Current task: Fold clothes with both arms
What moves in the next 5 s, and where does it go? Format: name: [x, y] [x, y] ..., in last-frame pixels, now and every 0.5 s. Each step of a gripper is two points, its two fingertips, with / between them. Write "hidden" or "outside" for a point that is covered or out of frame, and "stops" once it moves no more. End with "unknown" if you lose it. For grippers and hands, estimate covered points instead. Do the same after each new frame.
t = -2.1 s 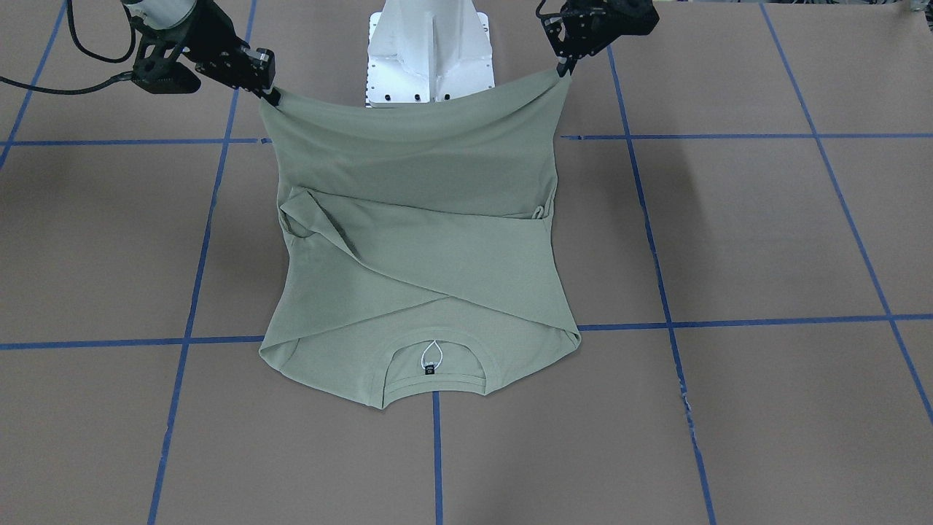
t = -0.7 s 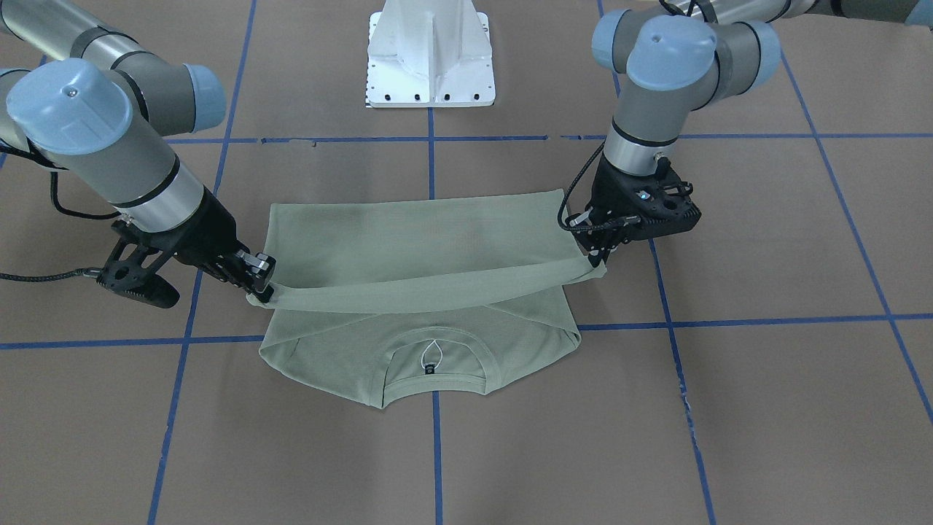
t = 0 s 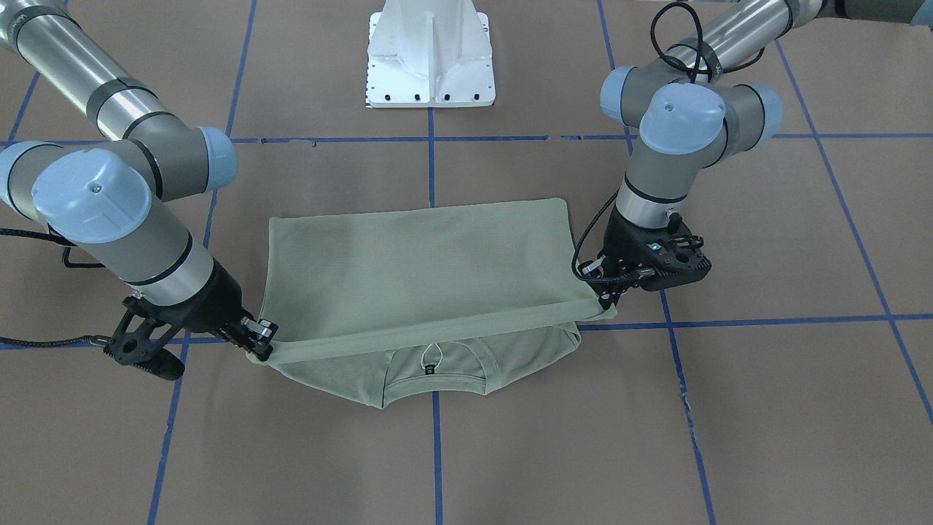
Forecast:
olive green t-shirt: [421, 298] [423, 299] [423, 299] [424, 299] [424, 299] [424, 299] [424, 299] [424, 299] [398, 278] [369, 255] [341, 213]
robot's left gripper: [606, 305]/[604, 306] [598, 313]/[596, 314] [595, 319]/[590, 320] [610, 312]/[571, 320] [613, 299]/[560, 308] [610, 296]/[558, 305] [609, 295]/[556, 303] [610, 295]/[557, 303] [609, 295]/[556, 303] [606, 291]/[553, 299] [608, 287]/[554, 294]
robot's right gripper: [268, 353]/[265, 352] [268, 360]/[265, 359] [280, 356]/[277, 355] [283, 356]/[243, 349] [282, 291]/[235, 289] [292, 234]/[247, 235] [302, 228]/[258, 229] [300, 230]/[278, 231] [282, 220]/[279, 220] [265, 157]/[262, 157] [273, 80]/[270, 81]

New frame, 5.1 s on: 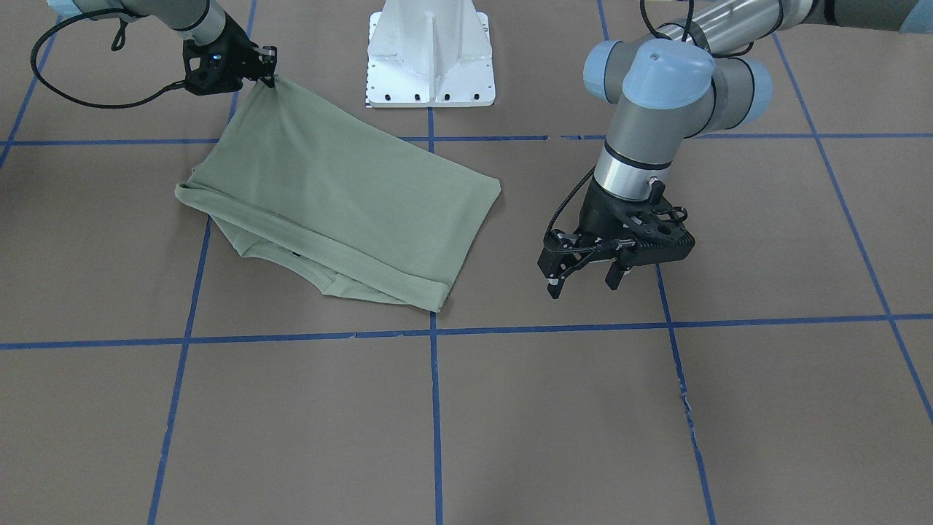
olive green t-shirt: [335, 204] [333, 198] [330, 191] [329, 190] [329, 190] [331, 191] [342, 198] [352, 205] [363, 214] [389, 246] [415, 278]
robot's left gripper: [608, 286]/[554, 292] [580, 267]/[528, 271] [518, 213]/[473, 220] [495, 182]/[458, 194] [498, 179]/[464, 193] [491, 174]/[462, 187] [477, 179]/[473, 181] [482, 191]/[481, 191] [509, 230]/[508, 230] [536, 289]/[535, 289] [549, 353]/[548, 353]
robot's right gripper: [274, 71]/[270, 72] [284, 75]/[253, 79] [267, 110]/[224, 116] [257, 121]/[215, 127] [260, 123]/[218, 129] [259, 122]/[217, 129] [256, 123]/[214, 130] [252, 125]/[210, 132] [248, 128]/[206, 134] [242, 133]/[201, 138] [239, 135]/[198, 140]

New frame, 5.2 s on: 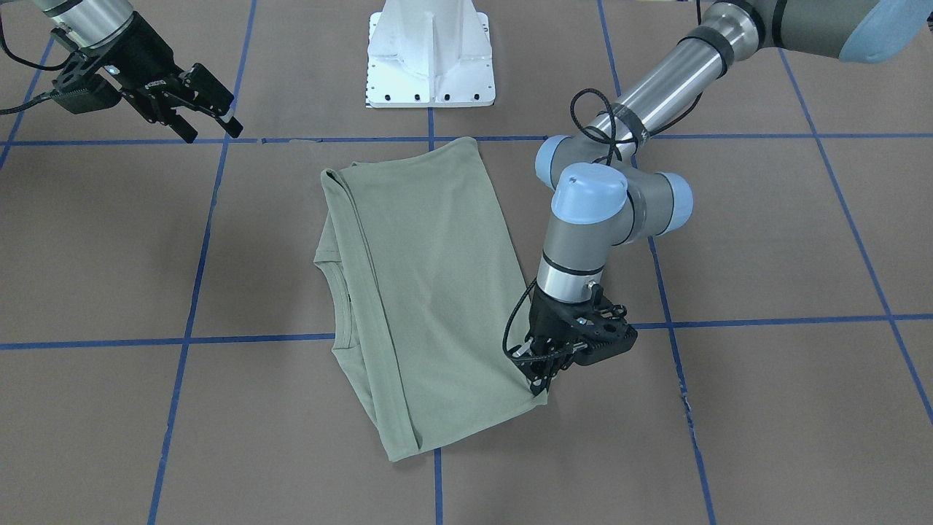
olive green t-shirt: [427, 293] [431, 318] [434, 335] stops
robot's left gripper: [538, 392]/[537, 393] [513, 448]/[511, 448] [527, 471]/[499, 475] [559, 440]/[503, 447] [595, 355]/[544, 356] [628, 279]/[576, 275] [645, 244]/[595, 238] [644, 242]/[595, 236] [641, 241]/[592, 235] stops
robot's right gripper: [239, 135]/[198, 140] [239, 134]/[198, 139] [239, 132]/[197, 138] [243, 141]/[200, 144] [307, 170]/[255, 169] [371, 198]/[318, 199] [395, 216]/[344, 217] [387, 216]/[338, 216] [379, 211]/[331, 210] [380, 210]/[331, 209] [360, 211]/[311, 211]

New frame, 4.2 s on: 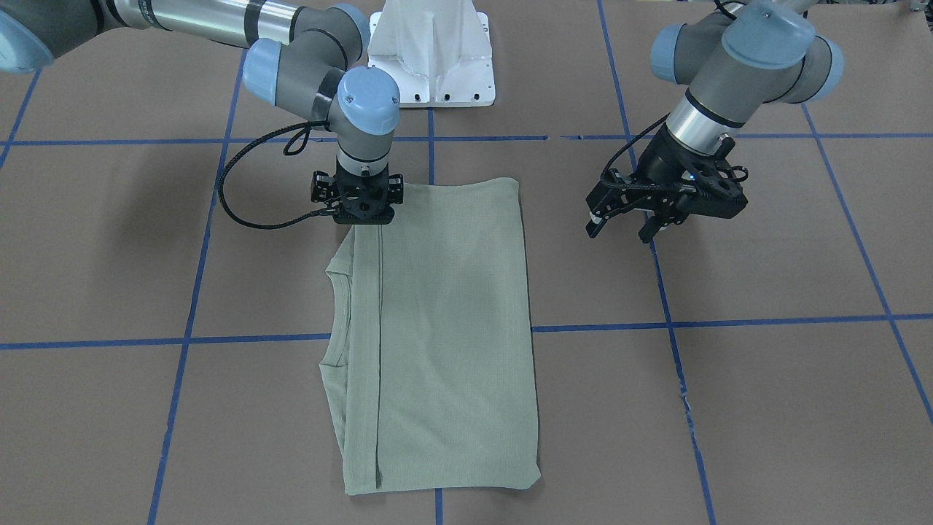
robot's left gripper: [639, 241]/[591, 235] [637, 240]/[588, 234] [633, 238]/[584, 232] [626, 236]/[578, 228] [626, 237]/[577, 229] [625, 236]/[577, 228] [625, 235]/[576, 227] [625, 235]/[576, 227] [623, 234]/[574, 225] stops
robot's right gripper: [380, 210]/[332, 209] [374, 211]/[326, 210] [338, 209]/[288, 209] [332, 210]/[280, 211] [370, 237]/[318, 242] [377, 250]/[326, 255] [373, 244]/[324, 248] [366, 247]/[316, 250] [323, 262]/[271, 262] [306, 262]/[251, 263] [341, 277]/[284, 281]

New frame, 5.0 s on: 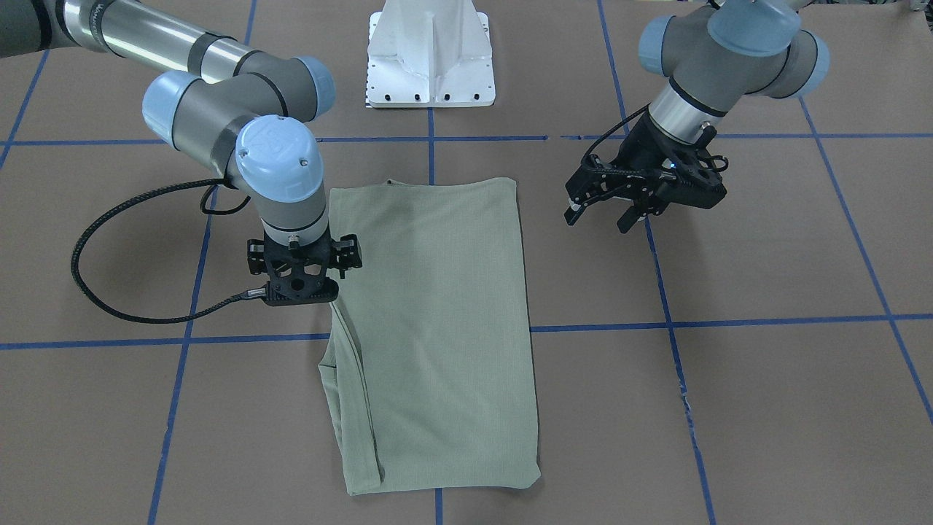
robot's left gripper: [618, 230]/[569, 222] [616, 228]/[567, 218] [614, 225]/[564, 213] [612, 223]/[563, 211] stops
robot's right gripper: [339, 274]/[281, 278] [359, 324]/[303, 331] [361, 337]/[306, 346] [355, 340]/[301, 349] [345, 345]/[290, 355] [320, 356]/[263, 365] [306, 362]/[246, 370] [339, 369]/[279, 379] [351, 373]/[293, 384] [351, 393]/[293, 406] [348, 393]/[291, 406]

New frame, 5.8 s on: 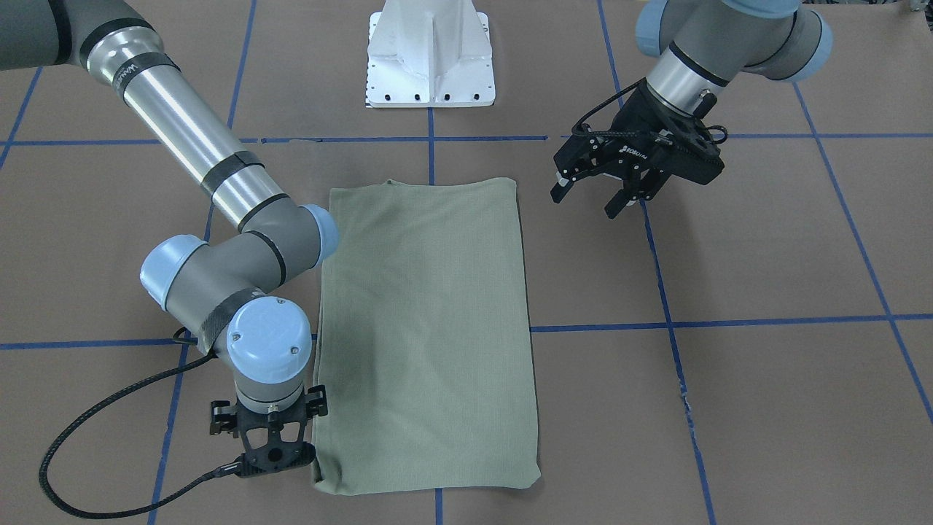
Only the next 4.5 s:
robot's left gripper: [605, 216]/[555, 201] [605, 213]/[555, 198] [566, 192]/[521, 184] [523, 168]/[482, 172] [523, 185]/[483, 195] [522, 186]/[483, 197] [517, 186]/[479, 197] [514, 189]/[482, 198] [514, 193]/[487, 201] [507, 196]/[494, 199]
robot's right gripper: [303, 419]/[242, 430] [283, 432]/[218, 443] [307, 386]/[242, 400] [297, 316]/[235, 326] [312, 290]/[252, 298] stops

